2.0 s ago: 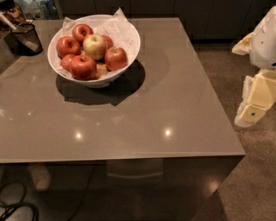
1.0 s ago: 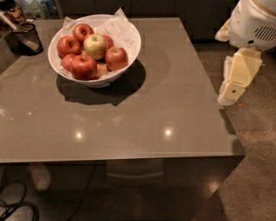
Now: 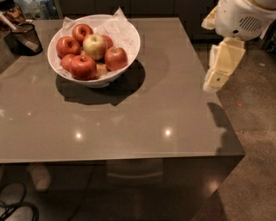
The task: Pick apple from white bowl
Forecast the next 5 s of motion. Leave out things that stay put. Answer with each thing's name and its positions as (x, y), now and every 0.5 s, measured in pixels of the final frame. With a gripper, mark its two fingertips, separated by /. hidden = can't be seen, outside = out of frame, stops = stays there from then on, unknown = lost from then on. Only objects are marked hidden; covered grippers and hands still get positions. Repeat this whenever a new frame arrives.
robot gripper: (208, 90)/(203, 26) (187, 74)/(183, 15) (180, 67)/(177, 10) (168, 64)/(166, 10) (154, 60)/(151, 14) (150, 60)/(143, 10) (148, 60)/(141, 9) (135, 61)/(129, 13) (127, 63)/(123, 16) (121, 62)/(119, 25) (116, 63)/(115, 30)

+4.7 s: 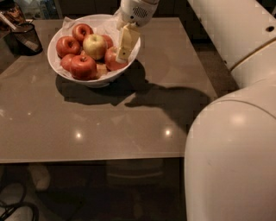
red apple: (116, 59) (116, 59) (116, 59) (116, 59) (116, 58) (116, 58) (118, 56) (119, 55) (116, 52) (111, 48) (105, 39)
robot gripper: (119, 62)/(118, 27) (115, 64)/(114, 31) (112, 67)/(111, 36) (113, 69)/(112, 37) (114, 71)/(113, 39) (114, 71)/(115, 41) (115, 69)/(115, 43) (115, 68)/(115, 43) (112, 66)/(112, 41) (106, 63)/(106, 35) (99, 57)/(98, 26)

